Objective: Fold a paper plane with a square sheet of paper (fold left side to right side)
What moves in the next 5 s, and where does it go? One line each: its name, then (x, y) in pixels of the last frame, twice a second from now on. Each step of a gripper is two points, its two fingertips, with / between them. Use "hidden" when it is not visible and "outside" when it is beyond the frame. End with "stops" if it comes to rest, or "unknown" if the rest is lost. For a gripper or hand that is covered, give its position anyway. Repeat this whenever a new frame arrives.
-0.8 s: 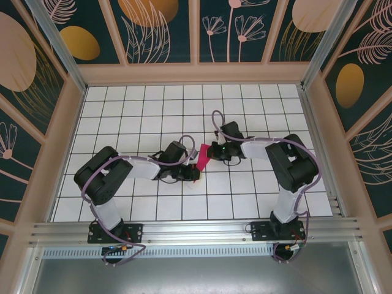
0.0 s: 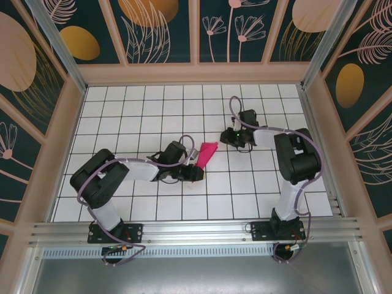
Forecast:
red paper plane: (205, 157) (205, 157) (205, 157) (204, 160) (218, 158) (224, 158) (224, 158) (223, 149) (220, 126) (217, 129) (216, 129)
robot's left gripper: (199, 177)/(204, 177) (182, 149)/(195, 149) (164, 145)/(180, 144) (164, 146)/(180, 145) (164, 146)/(180, 145) (162, 145)/(181, 144) (162, 145)/(182, 144) (161, 145)/(181, 144) (160, 144)/(181, 143) (161, 144)/(182, 143) (140, 129)/(162, 125)
robot's right gripper: (221, 139)/(225, 140) (213, 137)/(223, 140) (198, 157)/(211, 160) (211, 161)/(211, 161) (224, 156)/(226, 156) (227, 150)/(237, 151) (220, 163)/(229, 164) (221, 154)/(222, 154) (219, 135)/(220, 135) (217, 136)/(223, 136) (236, 125)/(252, 126)

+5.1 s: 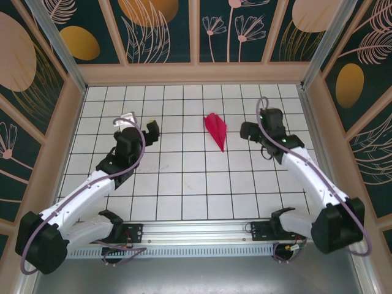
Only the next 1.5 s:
robot's left gripper: (129, 128)/(151, 123) (92, 146)/(113, 136) (99, 139)/(122, 133) (101, 135)/(124, 131)
robot's right gripper: (245, 128)/(265, 131) (271, 139)/(292, 146) (262, 136)/(283, 138) (264, 133)/(285, 136)

